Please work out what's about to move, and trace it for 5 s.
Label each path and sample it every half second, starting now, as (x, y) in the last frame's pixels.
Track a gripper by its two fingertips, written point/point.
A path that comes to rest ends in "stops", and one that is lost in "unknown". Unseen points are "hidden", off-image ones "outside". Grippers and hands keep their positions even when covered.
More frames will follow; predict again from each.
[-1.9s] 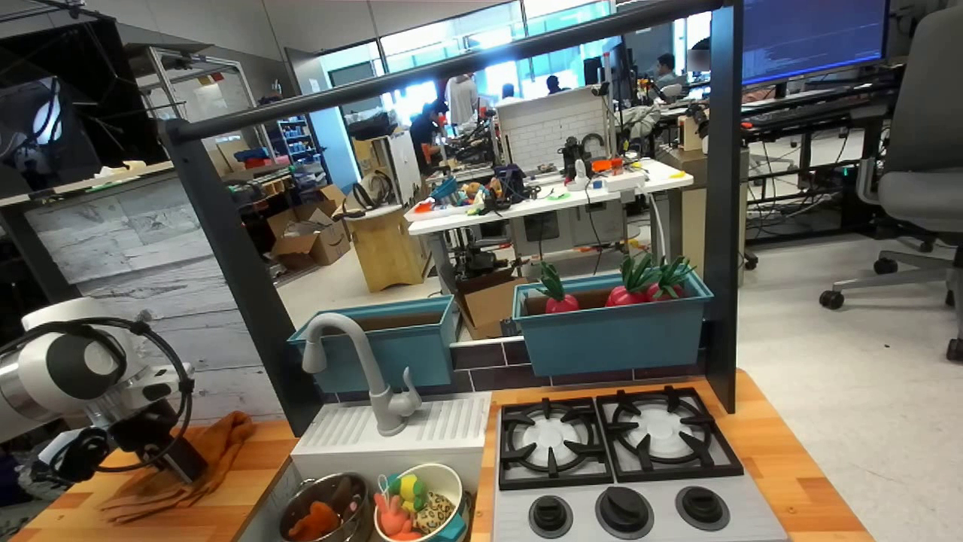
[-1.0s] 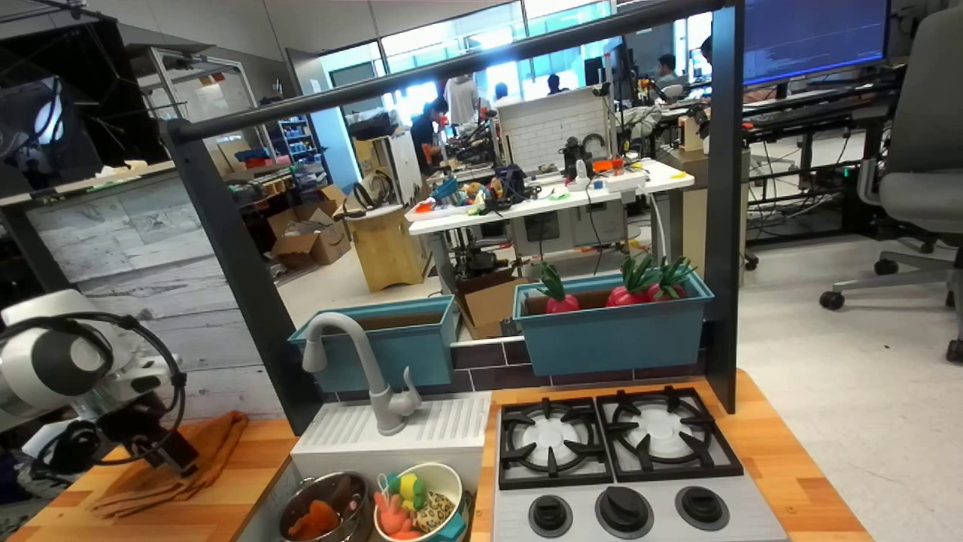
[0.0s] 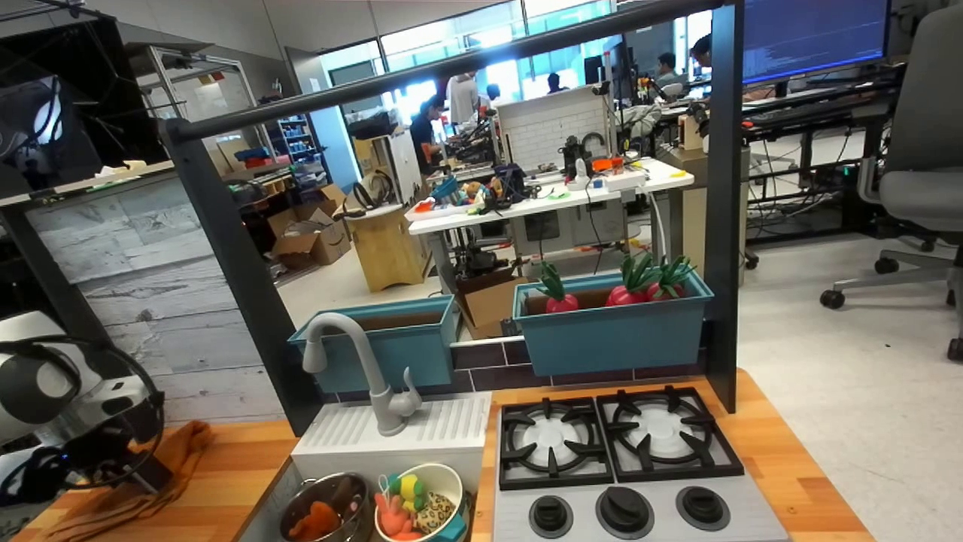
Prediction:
orange cloth: (137, 483) (123, 490) (207, 482) (174, 490) (153, 487) (215, 465) (164, 474) (156, 472) (219, 455) (159, 474) (167, 474)
gripper: (166, 503)/(133, 499) (143, 518)/(108, 519) (285, 474)/(266, 466) (223, 492)/(199, 495) (167, 502)/(141, 508) (282, 460)/(265, 457) (191, 476)/(167, 478) (203, 474)/(185, 470) (255, 457)/(240, 453) (152, 491)/(127, 497) (214, 473)/(200, 473)

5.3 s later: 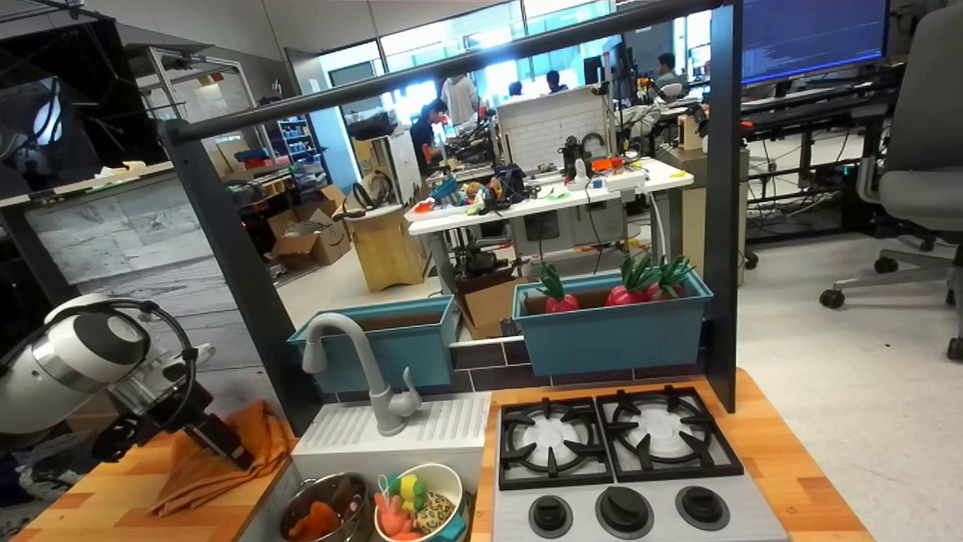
orange cloth: (226, 461) (161, 476) (93, 494) (118, 487) (143, 481) (166, 474) (188, 467) (202, 467) (208, 473) (213, 479) (171, 489)
gripper: (252, 463)/(239, 461) (176, 484)/(153, 490) (134, 507)/(111, 511) (242, 471)/(230, 466) (158, 495)/(136, 495) (162, 495)/(145, 495) (266, 459)/(256, 455) (164, 488)/(145, 489) (154, 502)/(136, 500) (260, 475)/(254, 472) (165, 511)/(150, 510)

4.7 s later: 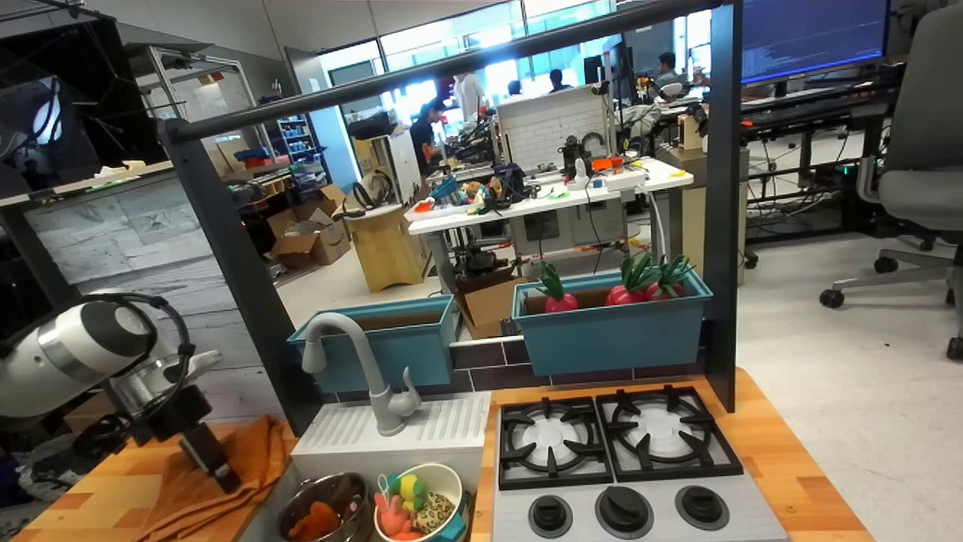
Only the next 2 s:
orange cloth: (215, 482) (133, 495) (188, 486) (198, 486) (146, 488)
gripper: (234, 487)/(227, 486) (126, 524)/(104, 528) (213, 508)/(201, 503) (222, 509)/(210, 496) (175, 506)/(156, 491)

